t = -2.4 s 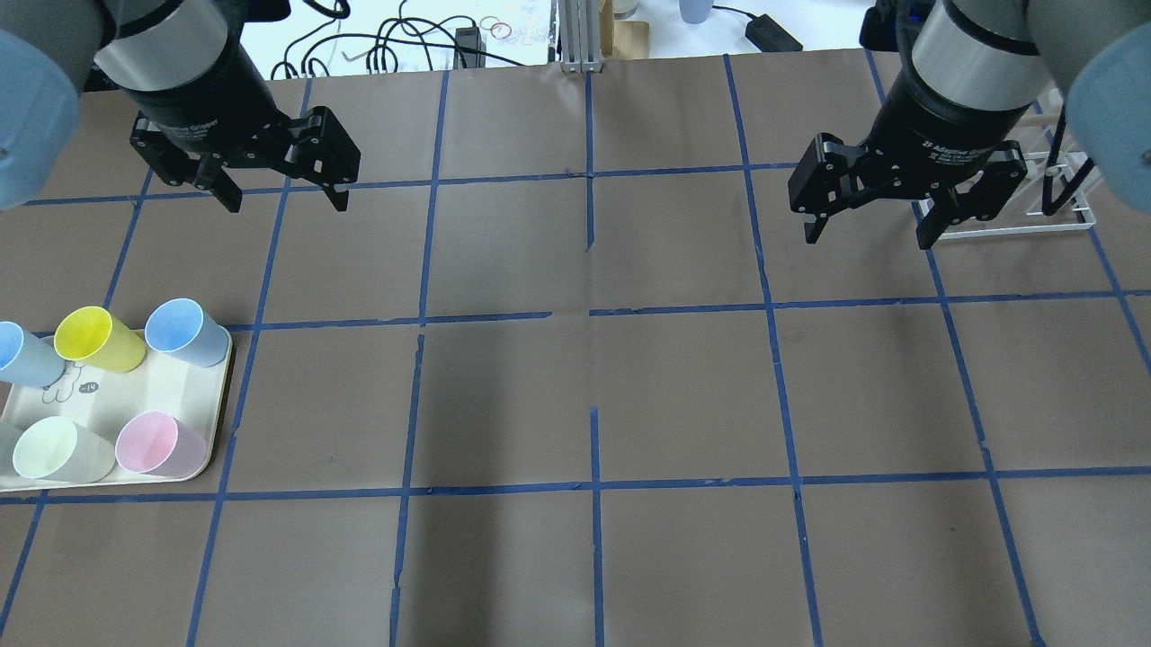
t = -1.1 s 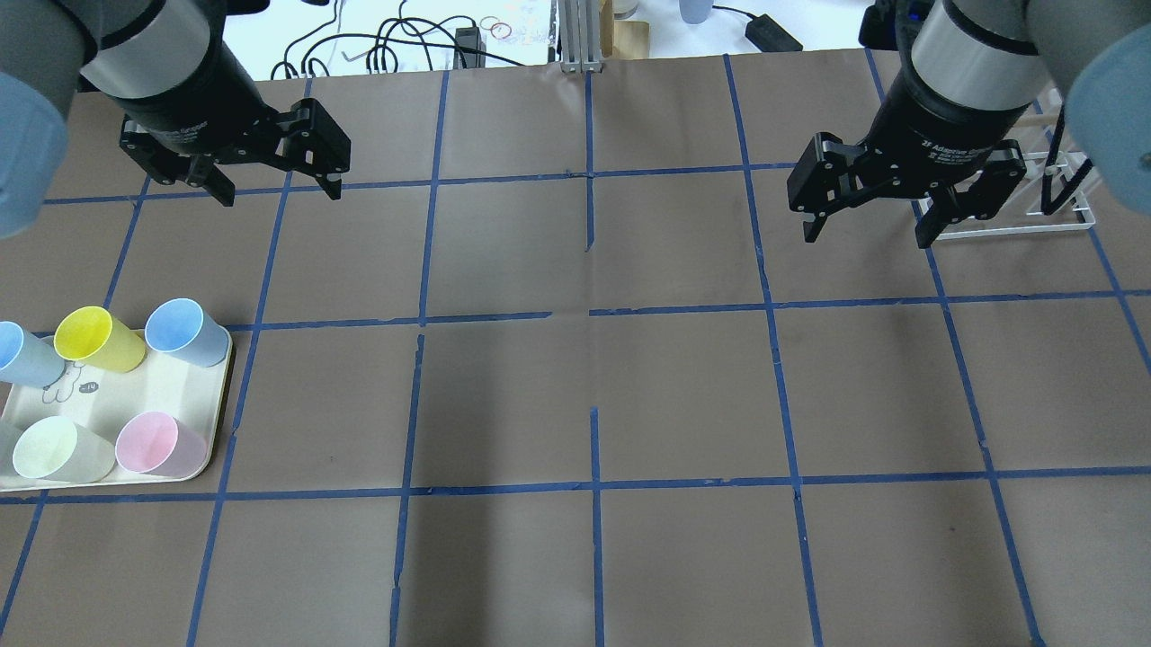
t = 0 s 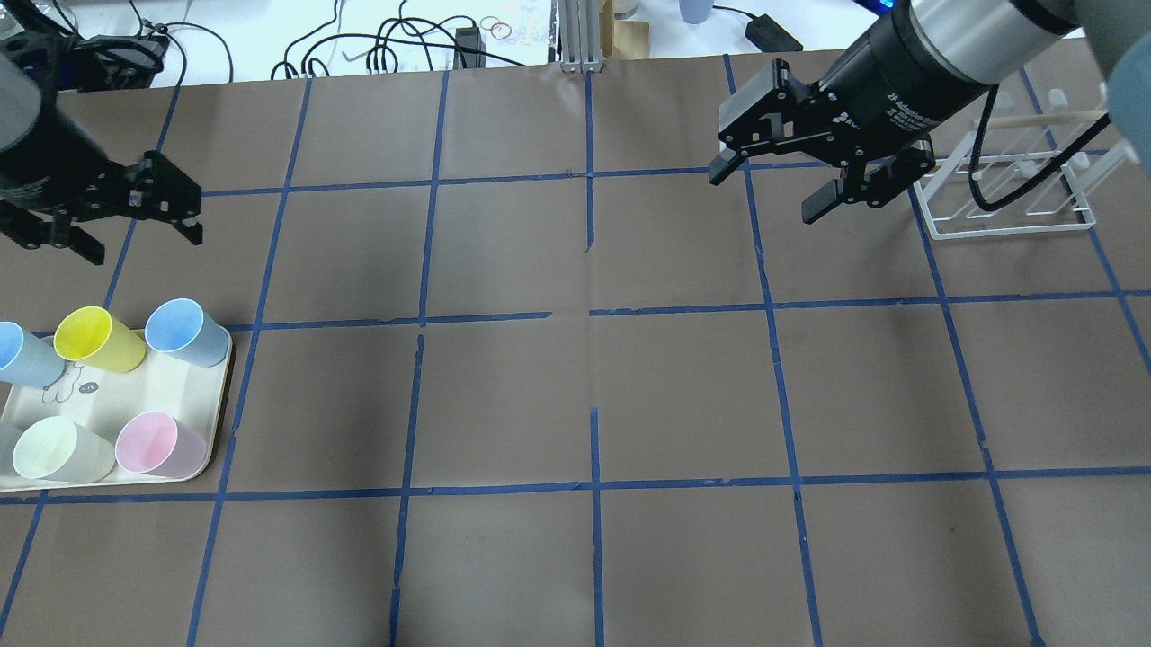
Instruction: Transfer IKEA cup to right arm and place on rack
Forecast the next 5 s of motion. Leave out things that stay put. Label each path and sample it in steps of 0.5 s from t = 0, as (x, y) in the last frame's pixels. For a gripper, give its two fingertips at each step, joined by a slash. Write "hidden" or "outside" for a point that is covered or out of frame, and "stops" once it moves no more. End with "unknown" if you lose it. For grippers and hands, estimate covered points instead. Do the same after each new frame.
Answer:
light blue cup: (25, 356) (25, 356) (25, 356) (25, 356) (25, 356) (20, 353) (12, 349) (5, 345) (12, 300) (77, 236) (290, 155)
robot's left gripper: (106, 254)/(198, 236) (8, 293)/(92, 271) outside/(14, 306) outside outside outside outside outside outside (38, 249)/(39, 247) (271, 162)/(271, 160)
robot's right gripper: (717, 179)/(801, 215) (662, 130)/(728, 196) (667, 109)/(709, 189) (655, 98)/(687, 179) (652, 98)/(679, 182) (651, 90)/(675, 178) (653, 87)/(676, 175) (667, 55)/(680, 150) (672, 31)/(669, 137) (681, 24)/(673, 134) (698, 24)/(687, 136)

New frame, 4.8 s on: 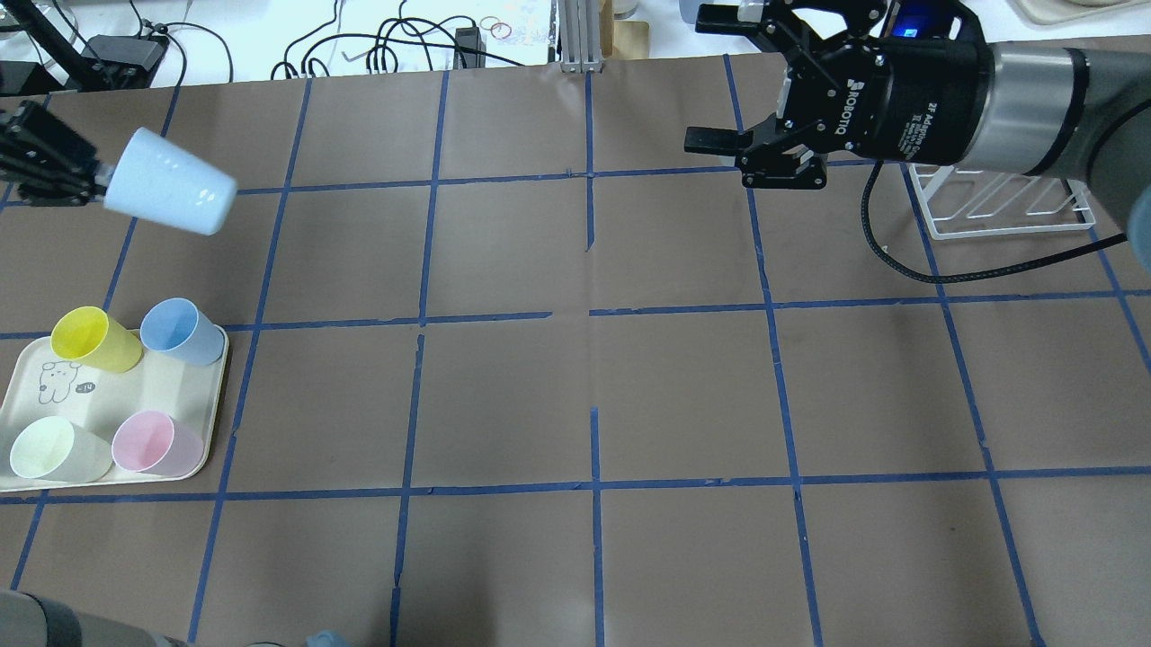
light blue cup: (171, 183) (403, 138) (580, 157) (643, 138) (685, 125) (690, 122) (692, 127) (694, 126) (695, 124) (727, 124) (823, 128)
robot's left gripper: (140, 202)/(140, 200) (396, 162)/(396, 160) (558, 188)/(558, 186) (645, 163)/(645, 160) (664, 158)/(664, 156) (667, 158)/(667, 156) (668, 162)/(668, 159) (668, 164)/(668, 161) (672, 176)/(671, 154) (648, 216)/(645, 143) (544, 211)/(533, 125)
robot's right gripper: (695, 23)/(684, 134) (700, 23)/(688, 134) (715, 31)/(699, 141) (734, 44)/(716, 152) (735, 46)/(717, 157) (735, 45)/(716, 160) (734, 46)/(715, 162) (719, 64)/(707, 146) (719, 63)/(706, 144) (749, 44)/(733, 127) (841, 31)/(825, 112)

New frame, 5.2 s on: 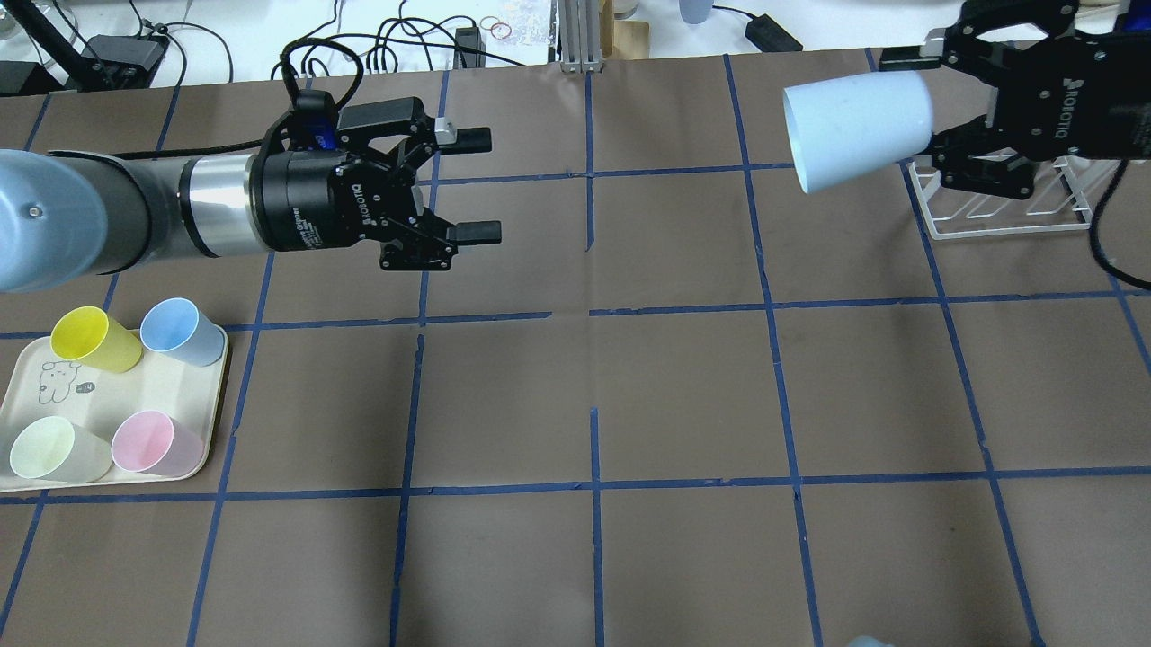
light blue cup: (856, 129) (952, 191) (1042, 184) (1082, 171) (1070, 167) (1062, 168) (1050, 173) (1038, 178) (1027, 186) (1020, 191) (1010, 191)
robot's left gripper: (506, 226)/(497, 142) (407, 273)/(434, 203) (321, 262)/(390, 222) (256, 202)/(348, 177) (253, 202)/(348, 189) (252, 207)/(348, 196) (255, 197)/(349, 184) (250, 191)/(344, 184) (249, 198)/(343, 188) (253, 201)/(348, 190) (262, 204)/(356, 194)
robot's right gripper: (876, 65)/(872, 138) (976, 148)/(1015, 184) (1061, 157)/(1114, 154) (1065, 135)/(1115, 122) (1047, 139)/(1094, 126) (1036, 143)/(1082, 131) (1029, 142)/(1073, 130) (1019, 150)/(1063, 139) (1010, 160)/(1051, 150) (1002, 169)/(1042, 159) (997, 169)/(1053, 156)

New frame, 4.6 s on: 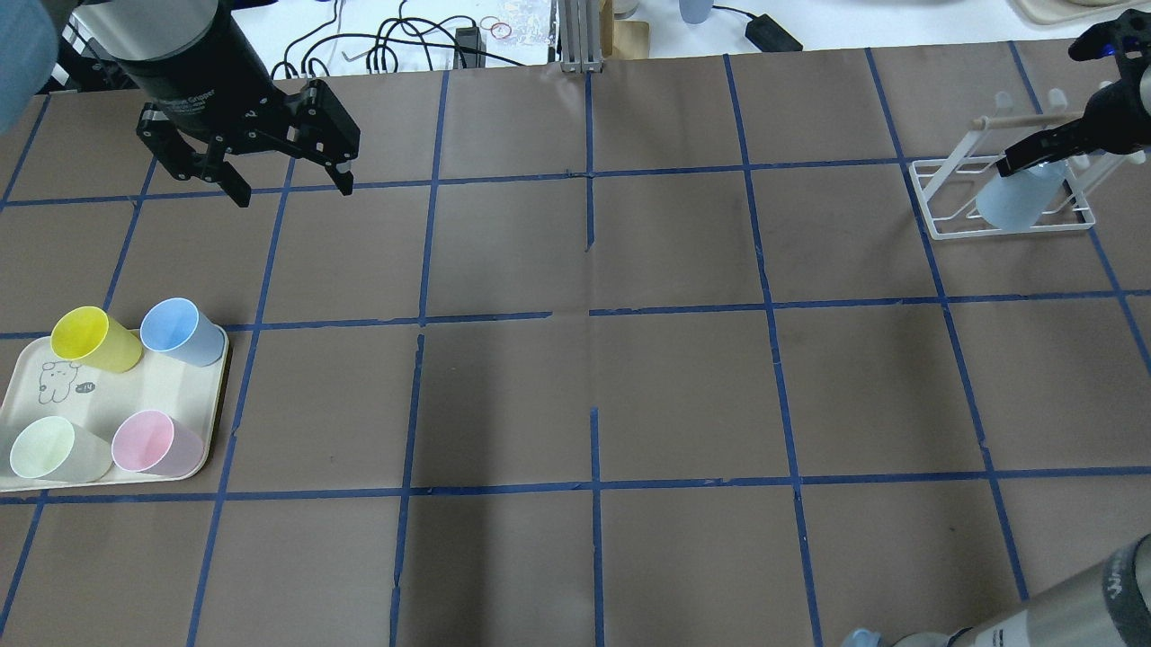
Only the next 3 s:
robot's right gripper: (1001, 170)/(1042, 160) (998, 167)/(1058, 154) (1016, 150)/(1084, 139) (1013, 157)/(1100, 160) (895, 199)/(994, 205) (847, 252)/(954, 261) (840, 274)/(947, 283)

